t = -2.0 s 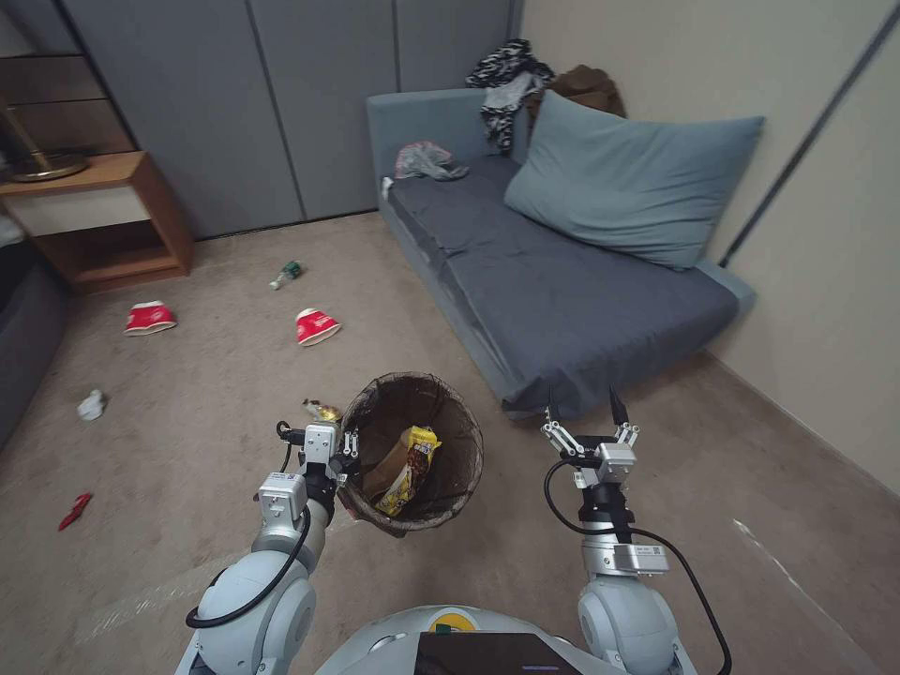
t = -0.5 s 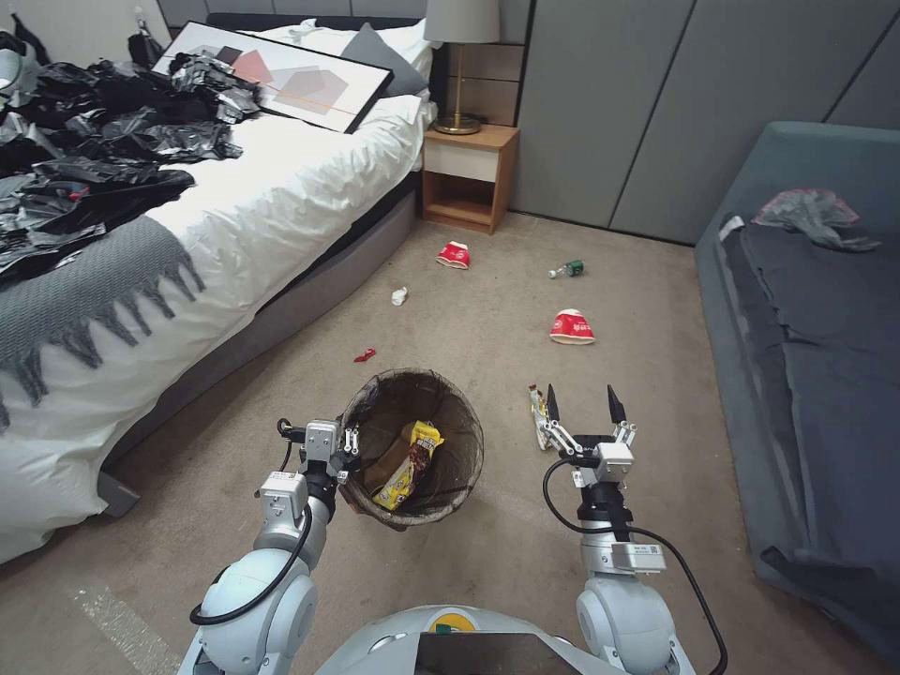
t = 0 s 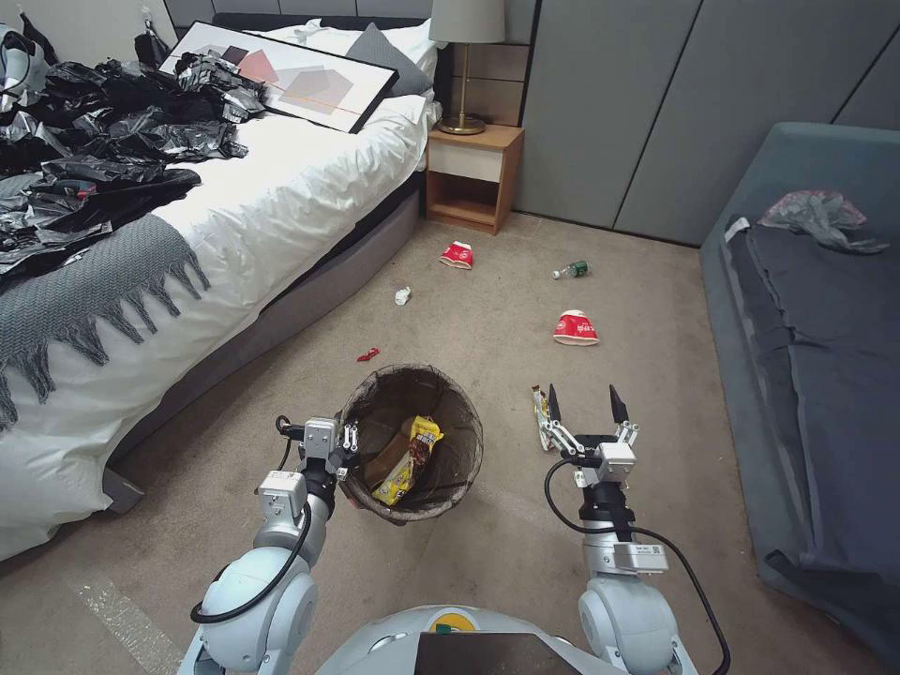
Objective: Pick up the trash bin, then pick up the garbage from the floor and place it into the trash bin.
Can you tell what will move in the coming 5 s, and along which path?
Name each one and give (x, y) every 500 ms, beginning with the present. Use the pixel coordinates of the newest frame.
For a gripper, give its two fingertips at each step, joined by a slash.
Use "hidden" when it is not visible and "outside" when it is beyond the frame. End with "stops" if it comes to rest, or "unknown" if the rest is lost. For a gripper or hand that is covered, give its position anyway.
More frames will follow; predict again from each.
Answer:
gold and brown foil wrapper: (543, 419) (543, 420) (553, 449) (561, 471) stops
crushed red paper cup: (575, 329) (575, 329) (583, 346) (589, 360) stops
plastic bottle with green label: (571, 270) (571, 270) (578, 282) (584, 291) stops
robot's right gripper: (608, 388)/(552, 388) (610, 388)/(553, 387) (609, 389)/(553, 387) (607, 385)/(549, 384) (609, 404)/(549, 401) (578, 444)/(529, 442) (559, 466)/(516, 466) (568, 465)/(527, 465) (575, 467)/(534, 467) (583, 474)/(542, 474) (577, 475)/(548, 474)

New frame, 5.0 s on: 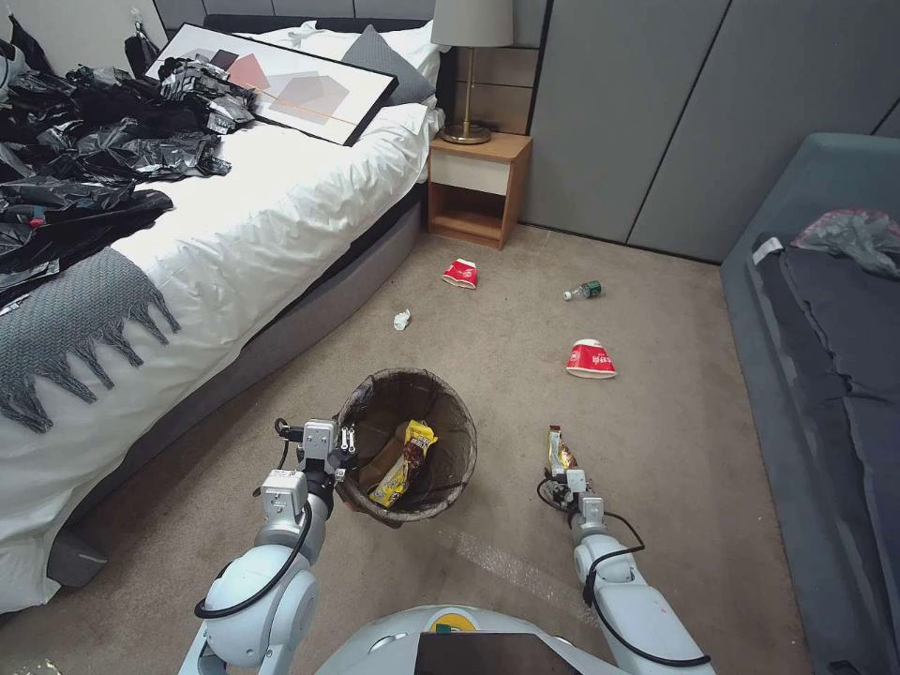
gold and brown foil wrapper: (561, 464) (563, 461) (563, 436) (546, 395) (480, 362) (445, 388) (433, 419) (429, 435) (411, 440) (409, 455) (407, 470)
robot's right gripper: (577, 475)/(548, 474) (566, 473)/(556, 473) (563, 472)/(563, 472) (557, 415)/(557, 415) (472, 373)/(472, 373) (446, 404)/(446, 404) (434, 435)/(434, 435) (435, 437)/(420, 450) (448, 429)/(411, 462) (468, 397)/(421, 432) (570, 375)/(508, 387)

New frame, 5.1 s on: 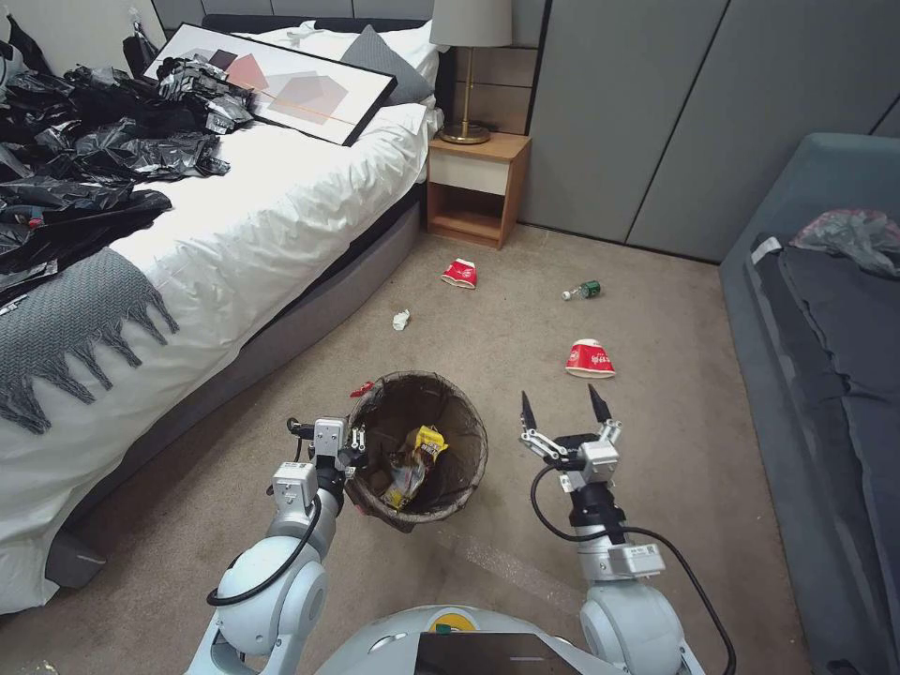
crushed red paper cup: (589, 360) (589, 360) (592, 367) (600, 385) (607, 404) (626, 442) (647, 491) (649, 498) (651, 506) stops
plastic bottle with green label: (584, 291) (584, 291) (586, 296) (592, 308) (598, 319) (609, 342) (622, 368) (625, 374) (628, 380) stops
robot's right gripper: (582, 383)/(520, 391) (615, 412)/(553, 412) (619, 411)/(558, 408) (623, 406)/(563, 402) (625, 404)/(565, 400) (627, 403)/(566, 399) (628, 401)/(567, 397) (632, 393)/(568, 391) (662, 395)/(596, 388) (679, 449)/(619, 435) (680, 488)/(625, 473)

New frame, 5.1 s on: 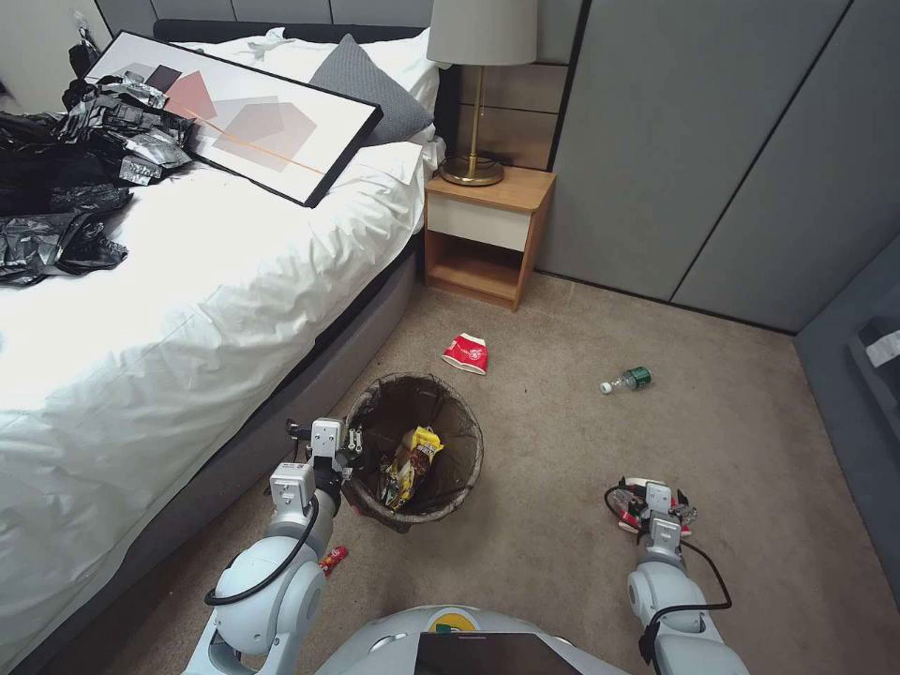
crushed red paper cup: (651, 508) (652, 508) (657, 507) (656, 500) (647, 467) (637, 434) (609, 401) (506, 366) (432, 413) (418, 442) (413, 458)
robot's right gripper: (679, 491)/(625, 477) (677, 494)/(624, 481) (674, 493)/(628, 482) (668, 495)/(626, 486) (666, 493)/(626, 484) (668, 467)/(641, 461) (635, 373)/(625, 372) (555, 326)/(549, 328) (470, 362)/(465, 366) (418, 423)/(413, 428) (431, 419)/(412, 437)

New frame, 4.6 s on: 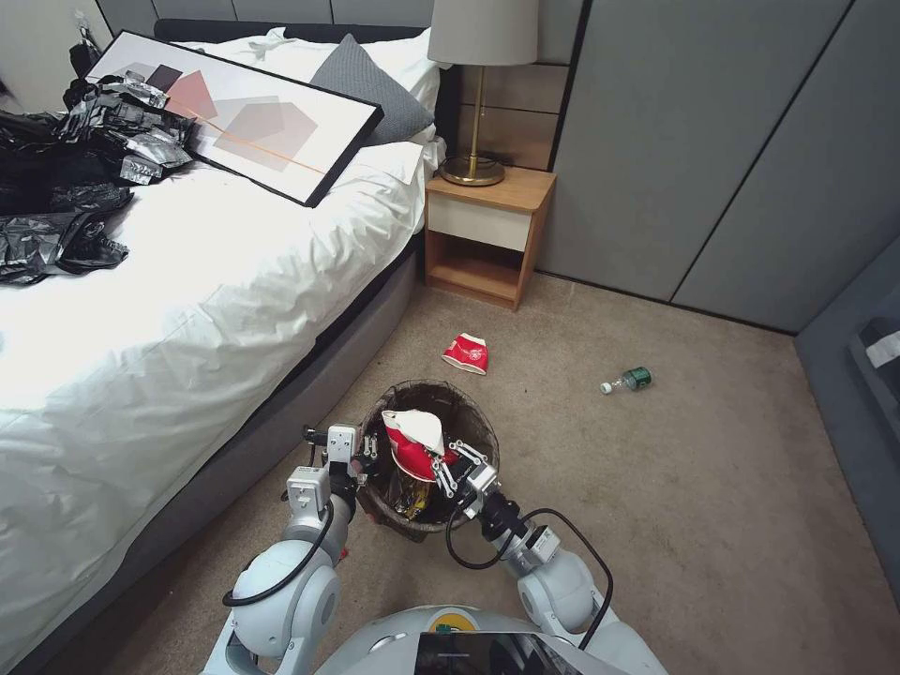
crushed red paper cup: (418, 446) (412, 461) (408, 454) (404, 447) stops
plastic bottle with green label: (629, 381) (629, 381) (629, 381) (629, 381) (629, 381) (629, 381) (629, 381) (631, 387) (645, 414) (671, 467) (697, 511)
robot's right gripper: (419, 426)/(414, 430) (439, 415)/(410, 441) (454, 409)/(409, 452) (466, 400)/(419, 438) (604, 389)/(540, 394) (668, 432)/(601, 423) (673, 440)/(607, 429) (681, 439)/(615, 426) (684, 436)/(618, 422) (684, 433)/(619, 420) (689, 427)/(621, 413)

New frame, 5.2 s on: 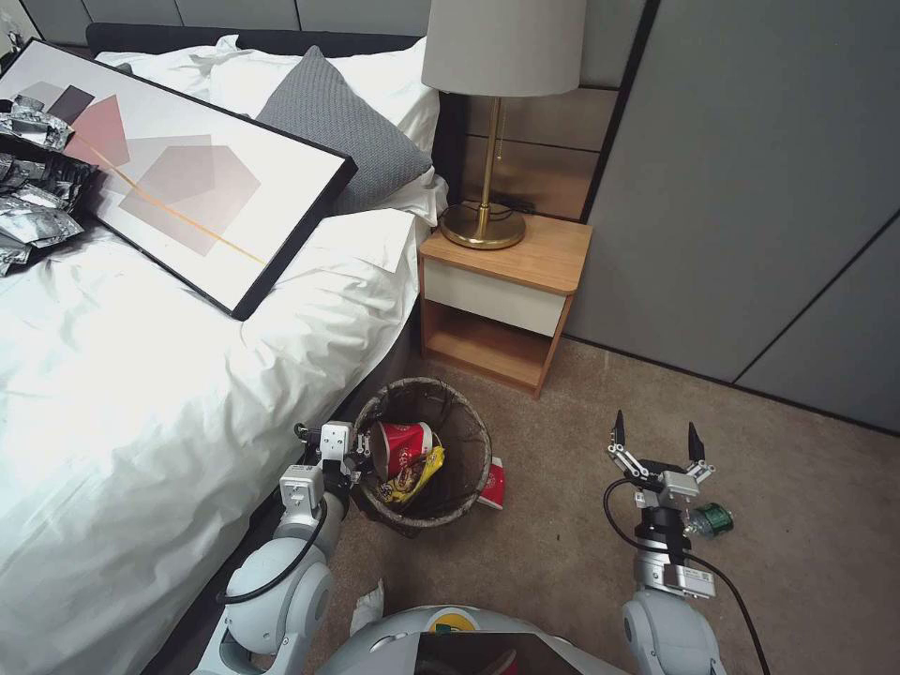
plastic bottle with green label: (702, 523) (702, 523) (702, 523) (702, 523) (702, 523) (702, 523) (697, 516) (692, 501) (695, 493) (677, 424) (590, 371)
robot's right gripper: (689, 425)/(621, 412) (703, 420)/(634, 406) (742, 458)/(675, 432) (732, 510)/(672, 481) (710, 557)/(658, 523) (709, 551)/(658, 517) (705, 543)/(666, 517) (695, 529)/(680, 519) (696, 525)/(681, 516) (699, 447)/(681, 440) (596, 385)/(578, 389)

